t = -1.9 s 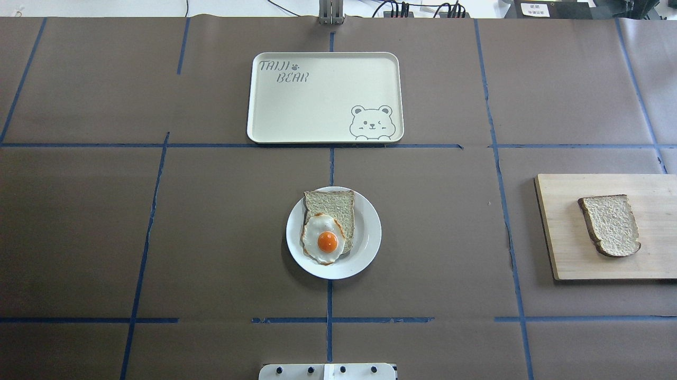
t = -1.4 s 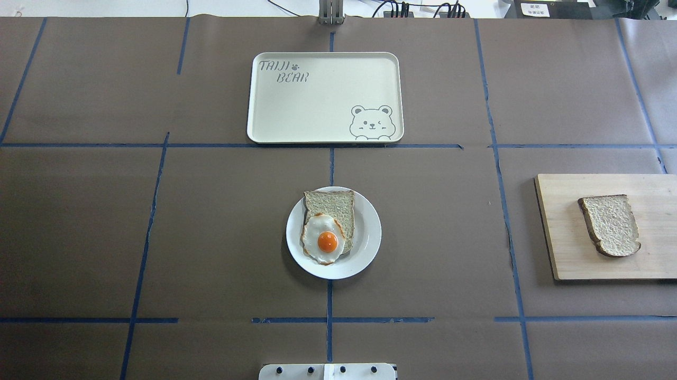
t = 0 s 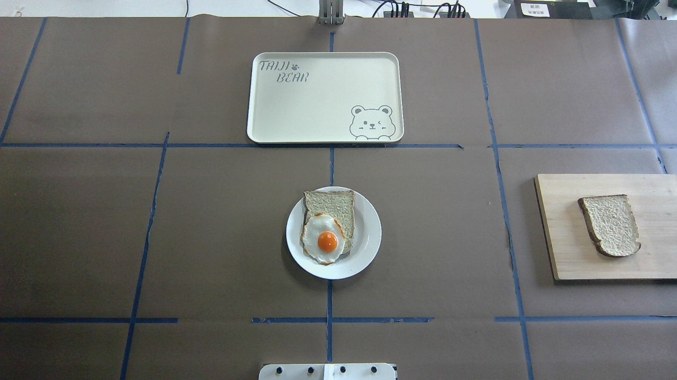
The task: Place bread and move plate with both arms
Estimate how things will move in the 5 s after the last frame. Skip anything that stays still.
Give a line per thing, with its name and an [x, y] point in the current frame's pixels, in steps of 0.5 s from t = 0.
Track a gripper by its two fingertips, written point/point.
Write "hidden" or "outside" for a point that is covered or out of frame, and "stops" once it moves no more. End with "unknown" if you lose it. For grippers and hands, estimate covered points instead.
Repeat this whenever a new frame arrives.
loose bread slice: [610, 225] [610, 225] [610, 225] [611, 225] [611, 225] [611, 225] [616, 226] [617, 226] [613, 223] [580, 200] [533, 165]
robot's right gripper: outside outside outside [646, 191]/outside [638, 208]/[667, 211] [640, 215]/[661, 217] [645, 219]/[661, 220] [650, 218]/[654, 218] [649, 214]/[652, 214] [653, 197]/[655, 197] [642, 164]/[644, 164]

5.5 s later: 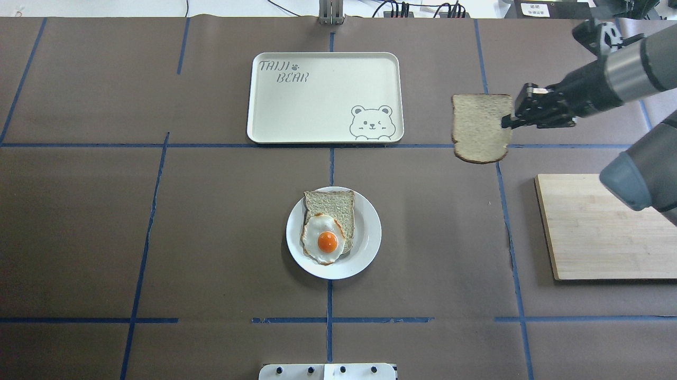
loose bread slice: [481, 128] [421, 166] [360, 205] [329, 225] [328, 228] stops
robot's left gripper: outside outside outside outside outside outside outside outside/[8, 124] [83, 160]/[112, 140] [167, 180]/[184, 151] [241, 211]/[255, 188]
robot's right gripper: [525, 111]/[527, 112] [405, 151]/[407, 151] [363, 194]/[365, 194] [358, 216]/[360, 216] [353, 208]/[371, 211] [379, 157]/[414, 168] [457, 118]/[495, 126] [551, 122]/[595, 116] [658, 133]/outside outside outside

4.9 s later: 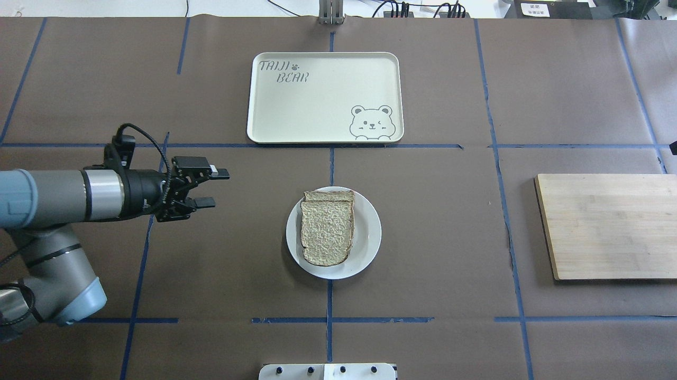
loose bread slice: [327, 232] [327, 232] [327, 232] [327, 232] [328, 231] [330, 230] [334, 221] [337, 214] [345, 187] [349, 145] [340, 115]
white round plate: [333, 232] [333, 232] [333, 232] [334, 232] [334, 232] [337, 231] [341, 228] [342, 226] [350, 200] [355, 158] [345, 126]
square bread slice: [329, 222] [329, 222] [329, 222] [329, 222] [329, 222] [331, 221] [333, 217] [334, 214] [341, 188] [344, 147] [335, 117]
fried egg: hidden hidden hidden hidden hidden hidden [333, 230] [334, 228] [342, 201] [347, 160] [339, 129]
robot's left gripper: [228, 204]/[241, 179] [268, 222]/[277, 209] [281, 237]/[289, 226] [290, 241]/[299, 230] [295, 243]/[303, 233] [300, 244]/[306, 237] [305, 242]/[307, 240] [311, 233]/[312, 231] [320, 207]/[321, 206] [329, 163]/[330, 162] [323, 122]/[323, 121]

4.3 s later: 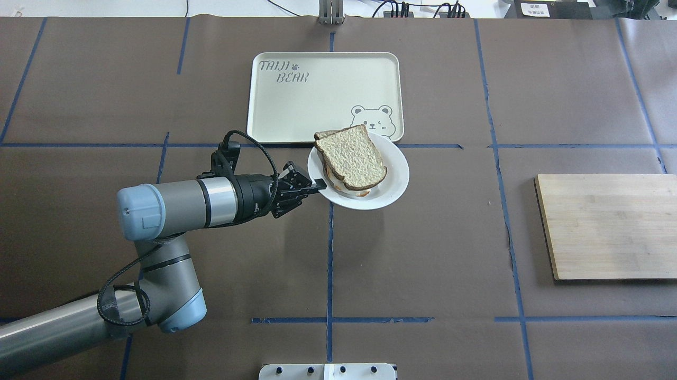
loose bread slice: [352, 157] [343, 127] [334, 96] [327, 86] [322, 87] stops
white round plate: [359, 171] [349, 139] [339, 106] [331, 95] stops
square bread slice: [348, 159] [339, 129] [330, 99] [323, 88] stops
fried egg: [350, 172] [343, 141] [335, 110] [327, 99] [322, 99] stops
robot's left gripper: [327, 182]/[328, 181] [325, 135]/[326, 134] [319, 118]/[320, 117] [312, 112]/[313, 109] [272, 115]/[287, 89] [200, 93]/[222, 65] [96, 82]/[130, 65] outside outside outside outside

